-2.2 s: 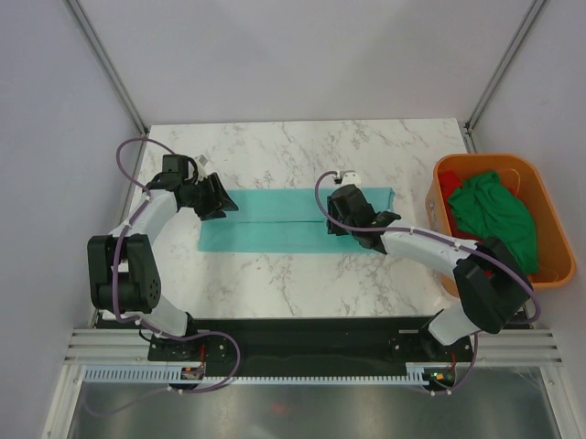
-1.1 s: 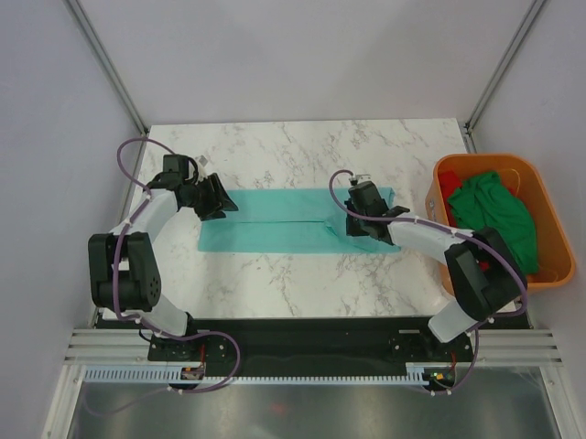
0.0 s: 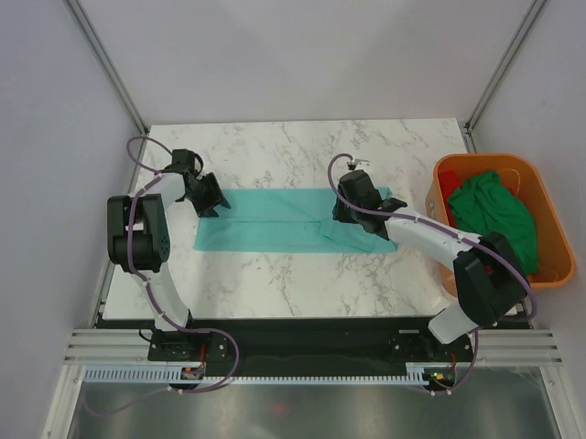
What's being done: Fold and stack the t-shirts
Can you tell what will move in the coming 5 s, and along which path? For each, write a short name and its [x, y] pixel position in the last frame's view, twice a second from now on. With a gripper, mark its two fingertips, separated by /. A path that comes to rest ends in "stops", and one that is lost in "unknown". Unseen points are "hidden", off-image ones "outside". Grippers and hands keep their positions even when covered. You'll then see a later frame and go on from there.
teal t-shirt: [296, 220] [280, 225] [273, 226] [274, 227] [274, 227] [291, 217] [299, 206] [298, 202] [295, 204] [267, 221] [267, 221]
robot's left gripper: [217, 214]/[229, 207] [201, 223]/[213, 214] [192, 228]/[204, 218] [192, 222]/[209, 208] [208, 206]/[226, 195] [213, 209]/[232, 200] [217, 209]/[236, 202] [233, 217]/[248, 211] [219, 226]/[236, 219] [193, 250]/[209, 239] [196, 226]/[211, 214]
robot's right gripper: [334, 211]/[340, 212] [357, 214]/[364, 218] [372, 237]/[376, 241] [370, 225]/[379, 231] [351, 210]/[361, 221] [362, 194]/[373, 202] [352, 145]/[367, 146] [356, 111]/[373, 113] [362, 137]/[379, 140] [358, 169]/[369, 173] [353, 183]/[361, 188]

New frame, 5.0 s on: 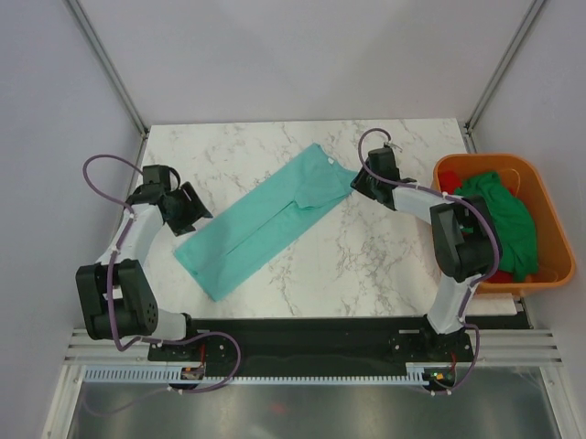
teal t-shirt: [267, 221] [267, 221] [270, 219] [294, 199] stops
robot's left gripper: [195, 228]/[211, 216] [206, 220]/[221, 209] [218, 217]/[232, 207] [233, 217]/[246, 209] [218, 212]/[232, 203] [206, 211]/[222, 201] [207, 211]/[222, 201] [211, 213]/[225, 203] [220, 221]/[234, 213] [219, 230]/[233, 221] [212, 225]/[225, 215]
robot's right gripper: [353, 183]/[361, 188] [353, 187]/[360, 191] [360, 182]/[360, 182] [372, 148]/[375, 149] [334, 188]/[343, 193] [281, 257]/[291, 261] [270, 267]/[279, 271] [277, 276]/[279, 276] [296, 280]/[296, 280] [298, 278]/[308, 280] [277, 271]/[288, 275]

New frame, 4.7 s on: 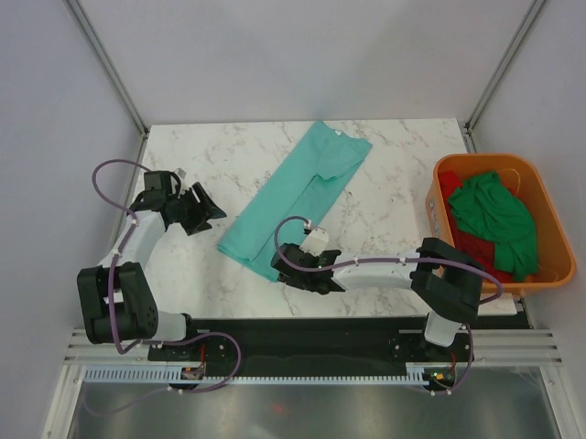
teal t-shirt: [295, 199] [295, 199] [297, 200] [317, 223] [320, 228] [320, 228] [320, 228] [320, 228] [321, 226] [322, 217] [323, 202]
robot's left gripper: [211, 225]/[225, 215] [212, 225]/[225, 215] [216, 225]/[229, 215] [254, 270]/[270, 266] [268, 286]/[282, 283] [275, 295]/[286, 292] [278, 301]/[286, 300] [279, 307]/[279, 307] [280, 306]/[280, 306] [296, 280]/[296, 280] [296, 232]/[296, 232]
robot's right gripper: [282, 274]/[293, 277] [274, 274]/[285, 278] [281, 283]/[281, 283] [349, 310]/[349, 310] [362, 288]/[368, 289] [354, 302]/[362, 302] [352, 309]/[359, 310] [356, 311]/[356, 311] [355, 308]/[355, 308] [351, 281]/[351, 281] [357, 241]/[357, 241]

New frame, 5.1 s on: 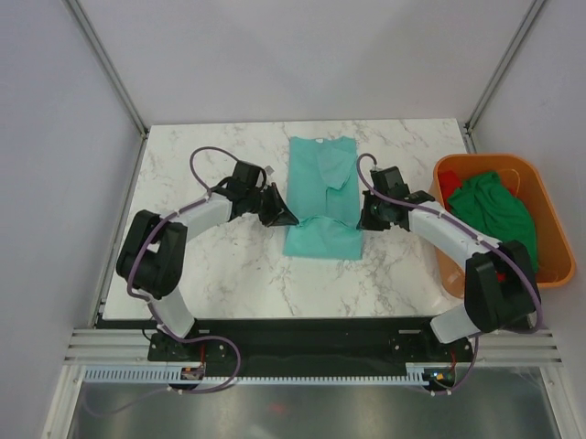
teal t-shirt: [323, 198] [323, 192] [322, 189] [322, 184] stops
robot's left gripper: [297, 222]/[297, 222] [296, 200]/[296, 200] [294, 186]/[294, 186] [287, 177]/[291, 173] [291, 179]/[296, 176] [302, 193]/[302, 193] [292, 166]/[293, 166] [297, 189]/[297, 189] [301, 186]/[301, 186] [295, 178]/[295, 178] [266, 172]/[270, 170]
robot's right gripper: [359, 227]/[359, 227] [358, 206]/[358, 206] [357, 189]/[357, 189] [351, 173]/[356, 174] [355, 185]/[360, 186] [354, 193]/[359, 193] [355, 189]/[361, 190] [354, 197]/[359, 198] [346, 212]/[351, 212] [347, 220]/[353, 221] [356, 211]/[369, 213]

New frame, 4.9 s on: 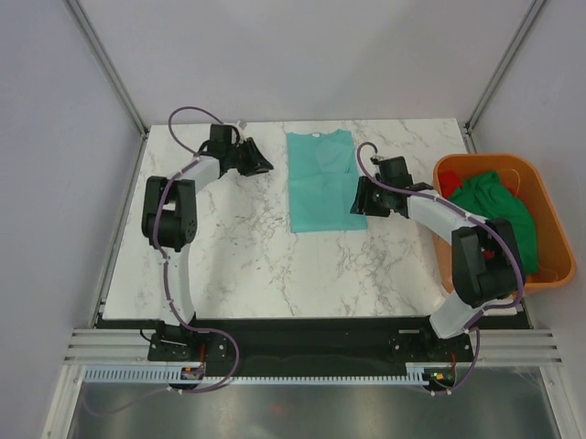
teal t-shirt: [325, 182] [325, 182] [325, 182] [326, 185] [330, 195] [331, 198] [329, 202] [323, 227] [319, 238] stops
robot's left gripper: [270, 170]/[274, 168] [284, 221]/[293, 218] [290, 232]/[294, 230] [290, 235]/[290, 235] [280, 247]/[283, 246] [289, 242]/[296, 239] [294, 245]/[294, 245] [284, 280]/[284, 280] [277, 289]/[284, 286] [282, 298]/[290, 294] [286, 299]/[288, 297]
robot's right gripper: [352, 211]/[366, 212] [362, 216]/[374, 218] [361, 225]/[371, 227] [364, 232]/[364, 232] [367, 248]/[367, 248] [367, 248]/[367, 248] [367, 251]/[367, 251] [366, 278]/[366, 278] [364, 286]/[372, 289] stops

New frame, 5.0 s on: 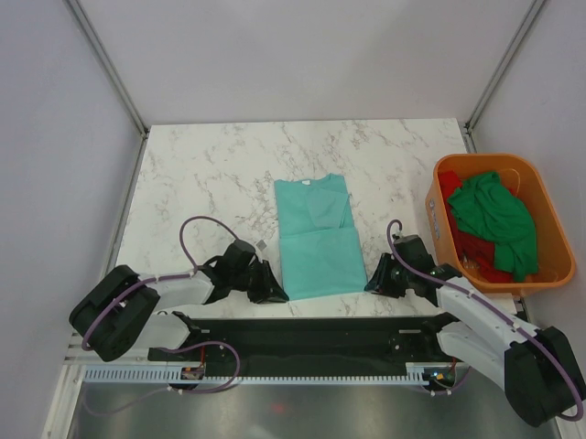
teal t-shirt: [319, 239] [319, 239] [318, 240] [316, 243] [314, 224] [312, 207] [309, 196] [305, 186] [304, 184] [304, 184] [307, 188]
robot's left gripper: [286, 299]/[288, 298] [287, 298]/[287, 298] [286, 298]/[286, 298] [289, 295]/[289, 295] [289, 246]/[289, 246] [276, 193]/[276, 193] [274, 170]/[274, 170] [277, 148]/[277, 148] [273, 156]/[280, 150] [262, 186]/[271, 180] [274, 201]/[274, 201]
robot's right gripper: [365, 289]/[370, 291] [364, 290]/[364, 290] [364, 288]/[364, 288] [368, 279]/[368, 279] [356, 228]/[356, 228] [346, 181]/[346, 181] [337, 165]/[337, 165] [336, 154]/[336, 154] [343, 161]/[350, 164] [337, 186]/[347, 189] [336, 216]/[336, 216]

